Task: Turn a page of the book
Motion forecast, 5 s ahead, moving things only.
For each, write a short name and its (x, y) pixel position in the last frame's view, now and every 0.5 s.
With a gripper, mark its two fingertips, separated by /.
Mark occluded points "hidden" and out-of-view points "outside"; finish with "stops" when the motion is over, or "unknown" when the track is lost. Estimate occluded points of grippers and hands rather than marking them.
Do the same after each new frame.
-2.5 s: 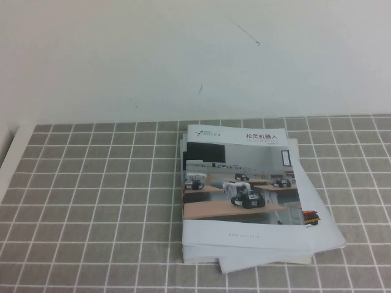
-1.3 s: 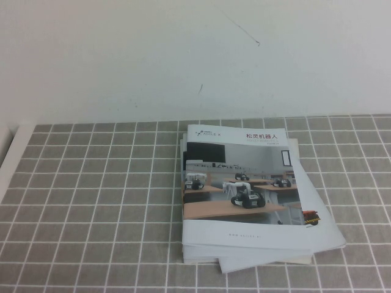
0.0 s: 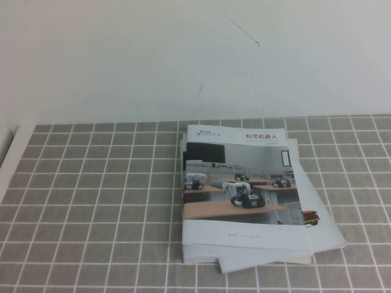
robot's left gripper: outside outside (59, 160)/(59, 160) (144, 153)/(144, 153) (186, 169)/(186, 169) (186, 194)/(186, 194) (184, 202)/(184, 202) stops
robot's right gripper: outside outside outside (378, 176)/(386, 175) (325, 170)/(335, 170) (312, 173)/(322, 175) (286, 188)/(303, 188) (280, 200)/(298, 201) (278, 196)/(296, 197) (272, 183)/(287, 184) (265, 178)/(279, 177)

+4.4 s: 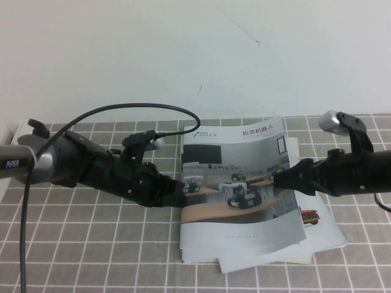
white robotics brochure: (238, 187) (237, 187) (237, 186) (239, 185) (243, 184) (244, 182) (239, 176) (236, 173) (234, 172) stops
robot's left gripper: (184, 203)/(184, 203) (184, 203)/(184, 203) (185, 203)/(185, 203) (186, 202)/(186, 202) (191, 207)/(191, 207) (192, 207)/(192, 207) (192, 207)/(192, 207) (190, 208)/(190, 208) (190, 208)/(190, 208) (185, 196)/(185, 196) (155, 145)/(155, 145)
robot's right gripper: (273, 184)/(289, 184) (265, 178)/(278, 177) (283, 173)/(299, 169) (292, 177)/(309, 173) (288, 192)/(304, 190) (284, 196)/(300, 195) (274, 179)/(288, 178) (260, 165)/(267, 162) (257, 150)/(262, 146) (247, 156)/(251, 151) (246, 152)/(250, 148)

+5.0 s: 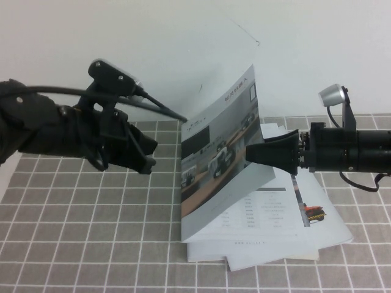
white robotics brochure: (232, 173) (232, 172) (232, 172) (228, 171) (221, 172) (215, 176) (216, 178) (216, 178) (242, 182) (246, 181) (246, 181)
robot's left gripper: (155, 145)/(155, 145) (194, 203)/(194, 203) (238, 236)/(238, 236) (229, 204)/(229, 204) (226, 200)/(226, 201) (224, 193)/(224, 193) (179, 166)/(179, 166) (138, 181)/(138, 181) (182, 220)/(182, 220) (170, 216)/(170, 216) (170, 196)/(170, 196)
robot's right gripper: (246, 152)/(250, 148) (243, 133)/(248, 130) (243, 132)/(248, 130) (243, 132)/(248, 130) (259, 120)/(263, 116) (307, 175)/(307, 174) (290, 189)/(291, 189) (273, 200)/(273, 200) (292, 191)/(292, 191) (312, 184)/(323, 183) (294, 190)/(306, 190)

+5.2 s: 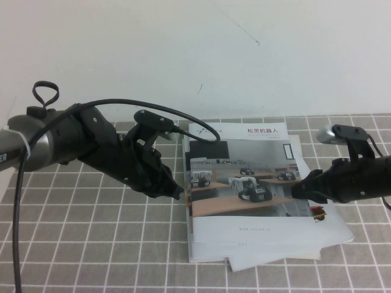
white robotics brochure: (246, 181) (246, 181) (246, 181) (246, 181) (244, 181) (237, 180) (230, 179) (226, 178) (224, 176) (221, 175) (221, 179)
robot's left gripper: (172, 188)/(172, 188) (189, 189)/(189, 189) (193, 198)/(193, 198) (193, 197)/(193, 197) (193, 197)/(193, 197) (193, 197)/(193, 197) (193, 197)/(193, 197) (193, 197)/(193, 197) (192, 197)/(192, 197) (193, 170)/(193, 170) (162, 176)/(162, 176)
robot's right gripper: (293, 193)/(305, 193) (296, 192)/(308, 191) (297, 189)/(310, 189) (294, 189)/(306, 189) (290, 191)/(302, 192) (286, 167)/(297, 168) (275, 169)/(285, 170) (268, 165)/(276, 166) (269, 165)/(274, 165) (269, 165)/(274, 165) (274, 173)/(283, 173)

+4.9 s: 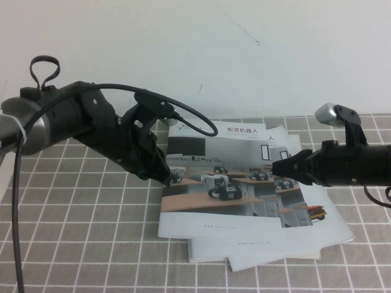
white robotics brochure: (220, 179) (227, 179) (234, 178) (236, 178) (234, 178) (233, 176) (232, 173) (231, 169) stops
robot's left gripper: (164, 170)/(164, 170) (164, 192)/(164, 192) (176, 197)/(176, 197) (174, 177)/(175, 177) (184, 197)/(184, 197) (185, 198)/(185, 198) (185, 198)/(185, 198) (185, 198)/(185, 198) (186, 198)/(186, 198) (185, 176)/(185, 176) (188, 153)/(188, 153)
robot's right gripper: (273, 169)/(279, 169) (278, 179)/(287, 179) (286, 179)/(297, 180) (284, 191)/(295, 191) (282, 191)/(293, 192) (280, 188)/(291, 189) (265, 173)/(274, 174) (249, 156)/(254, 155) (232, 155)/(237, 153) stops

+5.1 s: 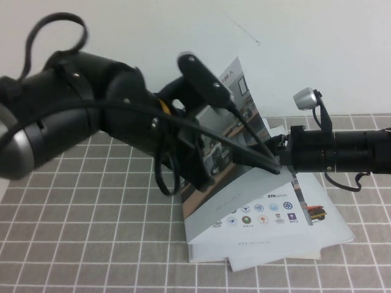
white robotics brochure: (231, 167) (231, 167) (231, 167) (231, 167) (230, 166) (227, 165) (225, 164) (200, 161) (189, 168) (189, 176) (191, 184)
robot's left gripper: (199, 152)/(199, 152) (261, 205)/(261, 205) (278, 240)/(278, 240) (246, 211)/(246, 212) (244, 201)/(244, 201) (243, 201)/(243, 201) (214, 175)/(214, 175) (145, 168)/(145, 169) (146, 198)/(146, 198) (160, 230)/(160, 230) (146, 244)/(146, 244)
robot's right gripper: (232, 155)/(237, 154) (232, 155)/(237, 154) (232, 155)/(237, 154) (231, 155)/(236, 154) (246, 137)/(251, 137) (299, 129)/(300, 129) (265, 211)/(265, 211) (265, 213)/(265, 213) (267, 207)/(267, 207) (261, 154)/(261, 154) (270, 160)/(270, 160)

